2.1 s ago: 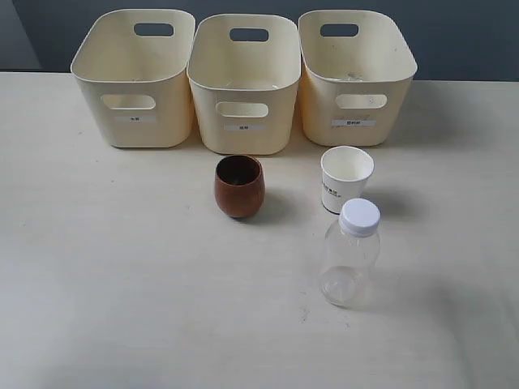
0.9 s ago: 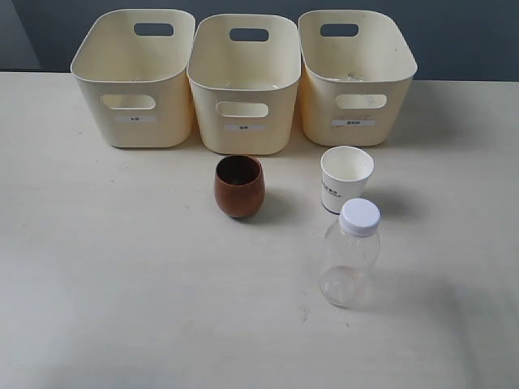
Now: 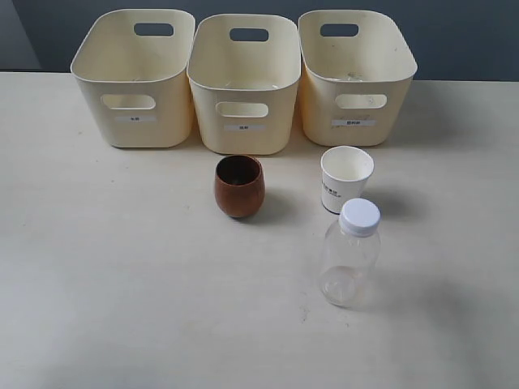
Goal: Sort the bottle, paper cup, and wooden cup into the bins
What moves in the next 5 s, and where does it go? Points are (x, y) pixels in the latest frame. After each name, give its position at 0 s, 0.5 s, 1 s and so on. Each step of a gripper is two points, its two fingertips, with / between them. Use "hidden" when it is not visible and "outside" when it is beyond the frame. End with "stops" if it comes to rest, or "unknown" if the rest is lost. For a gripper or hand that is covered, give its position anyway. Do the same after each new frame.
robot's right gripper: outside outside (441, 56)/outside (457, 342)/(496, 243) (445, 305)/(489, 235) (464, 267)/(514, 215) (483, 239)/outside (444, 178)/(494, 147) (371, 184)/(406, 159) (344, 197)/(381, 161) (330, 211)/(375, 170)

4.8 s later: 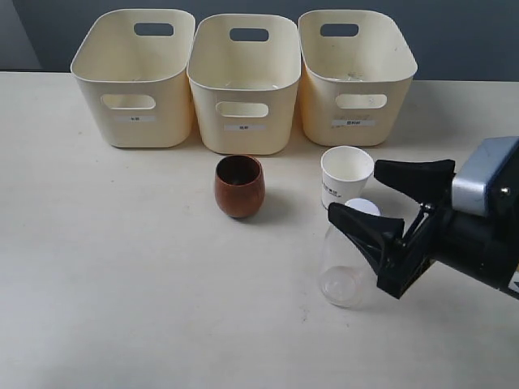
clear plastic bottle with white cap: (350, 253) (350, 253) (351, 252) (349, 244) (343, 209) (366, 121) (382, 69) (380, 43) (369, 25) (359, 19) (359, 41)
robot's right gripper: (331, 207)/(377, 165) (330, 220)/(374, 182) (326, 232)/(368, 199) (329, 222)/(360, 198) (326, 186)/(357, 165) (366, 42)/(402, 34) outside outside outside outside outside

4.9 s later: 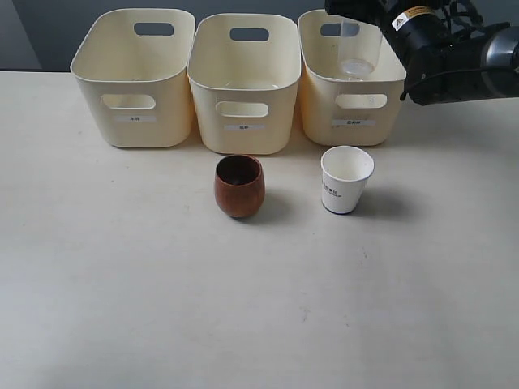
clear plastic bottle with white cap: (361, 32) (349, 78) (348, 85) (345, 92) stops
robot's right gripper: outside outside outside (330, 55)/(389, 55) (312, 114)/(371, 106) (322, 140)/(379, 128) (324, 167)/(378, 154) (330, 176)/(383, 160) (324, 160)/(377, 147) (337, 155)/(392, 141) (337, 154)/(393, 142)

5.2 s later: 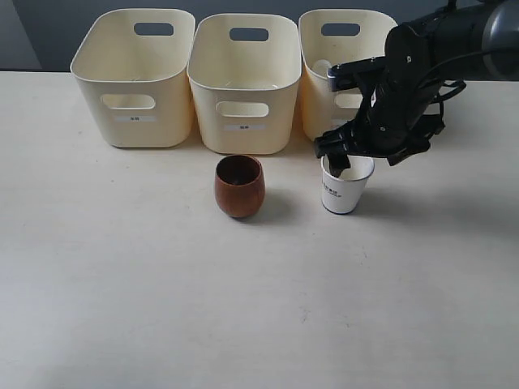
white paper cup: (345, 179) (345, 179) (338, 180) (319, 139) (281, 60) (269, 75) (257, 91) (250, 84) stops
robot's right gripper: (336, 172)/(390, 160) (336, 175)/(386, 163) (357, 170)/(359, 170) (336, 126)/(337, 126) (305, 50)/(306, 50) (290, 18)/(291, 18) (259, 21)/(286, 23) (249, 49)/(281, 50) (244, 104)/(276, 102) (246, 131)/(278, 128) (248, 163)/(279, 160)

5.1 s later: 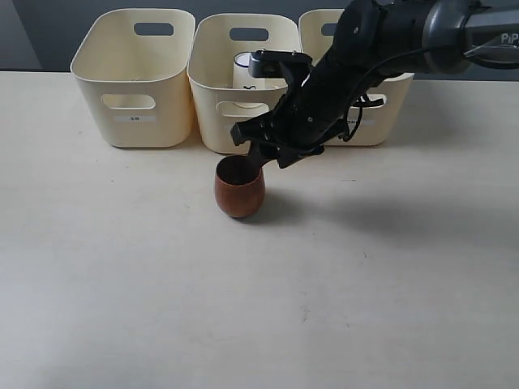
brown wooden cup: (239, 186) (239, 186) (235, 186) (205, 135) (169, 70) (132, 6) (126, 34) (154, 61) (154, 65) (152, 68) (164, 67)
robot's right gripper: (248, 166)/(279, 162) (241, 163)/(272, 162) (246, 180)/(267, 180) (197, 127)/(202, 128) (190, 39)/(195, 40) outside/(167, 1) (152, 30)/(157, 30) (125, 34)/(160, 34) (118, 51)/(118, 51) (169, 48)/(169, 48) (252, 33)/(252, 33)

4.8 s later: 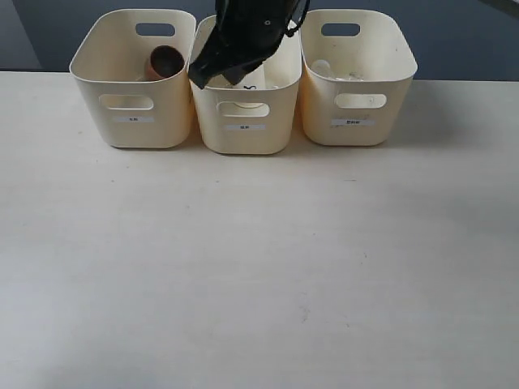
brown wooden cup: (165, 67) (163, 67) (161, 66) (157, 66) (155, 66) (156, 66) (156, 66) (156, 66) (153, 66) (156, 66) (151, 66)
robot's right gripper: (230, 77)/(230, 77) outside outside outside outside (482, 191)/(482, 191) (448, 204)/(448, 204) (428, 248)/(428, 248) (423, 280)/(423, 280) (425, 284)/(425, 284) (426, 286)/(426, 286)

